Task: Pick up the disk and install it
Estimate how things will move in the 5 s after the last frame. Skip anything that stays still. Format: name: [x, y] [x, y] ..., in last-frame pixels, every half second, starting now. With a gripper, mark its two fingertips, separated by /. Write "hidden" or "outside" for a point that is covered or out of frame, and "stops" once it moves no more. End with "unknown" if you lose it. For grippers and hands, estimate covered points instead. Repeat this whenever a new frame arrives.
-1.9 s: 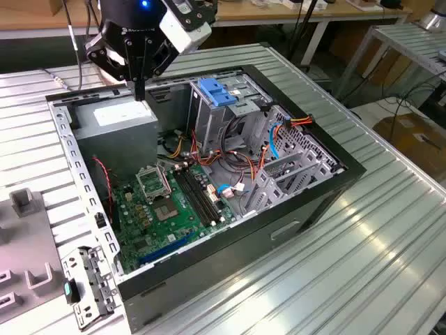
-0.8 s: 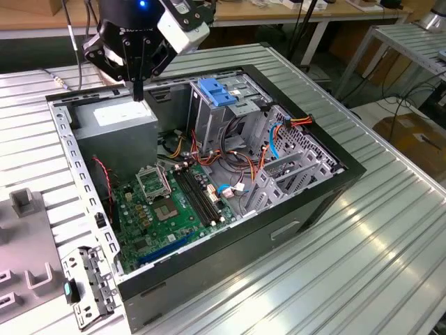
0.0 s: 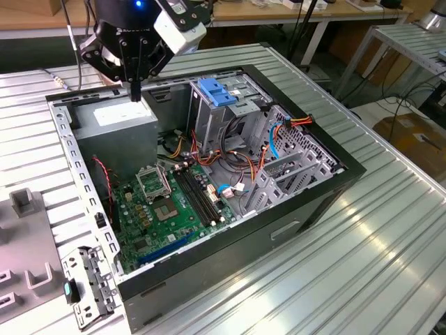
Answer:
gripper: [136, 100]/[136, 100] [134, 100]/[134, 100] [133, 100]/[133, 100] [131, 101]/[131, 101] [130, 101]/[129, 101] [128, 101]/[128, 101] [127, 102]/[126, 102] [125, 102]/[125, 102] [124, 102]/[124, 102] stops

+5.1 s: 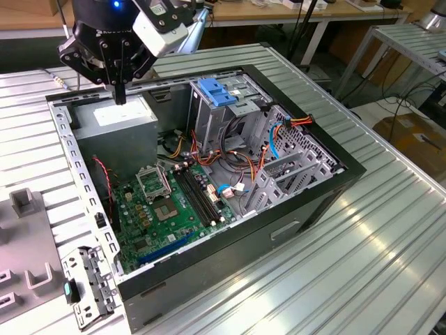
gripper: [121, 103]/[121, 103] [120, 103]/[120, 103] [119, 103]/[118, 103] [117, 103]/[117, 104] [115, 104]/[115, 104] [114, 104]/[113, 104] [112, 104]/[112, 104] [111, 105]/[111, 105] [110, 105]/[109, 105] stops

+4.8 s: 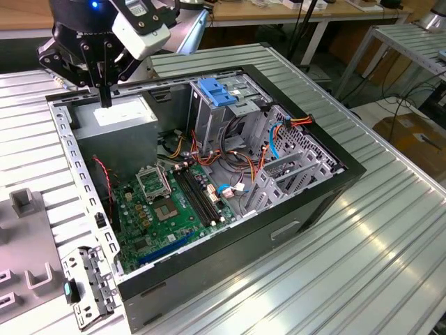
gripper: [107, 105]/[107, 105] [106, 106]/[106, 106] [104, 106]/[104, 106] [103, 106]/[103, 106] [102, 106]/[101, 107] [100, 107]/[100, 107] [99, 107]/[98, 107] [97, 107]/[96, 108] [95, 108]/[95, 108] [93, 108]/[93, 108] [91, 109]/[90, 109]

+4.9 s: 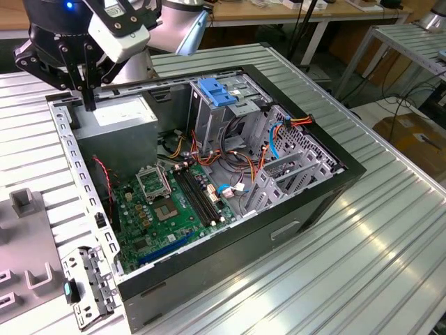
gripper: [91, 109]/[91, 109] [89, 109]/[89, 109] [87, 109]/[86, 109] [81, 111]/[81, 111] [73, 112]/[72, 112] [66, 114]/[66, 114] [60, 115]/[60, 115] [52, 117]/[52, 117] [45, 118]/[45, 118] [39, 119]/[38, 119] [31, 121]/[30, 121]

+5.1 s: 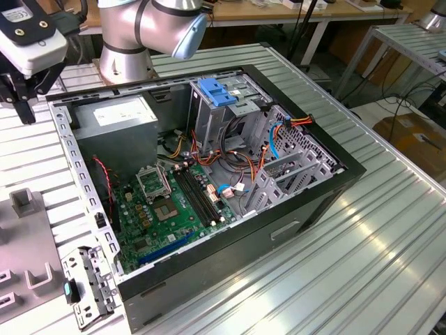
gripper: [30, 121]/[29, 121] [22, 123]/[21, 123] [15, 124]/[15, 124] [9, 125]/[8, 125] [1, 127]/[0, 127] outside outside outside outside outside outside

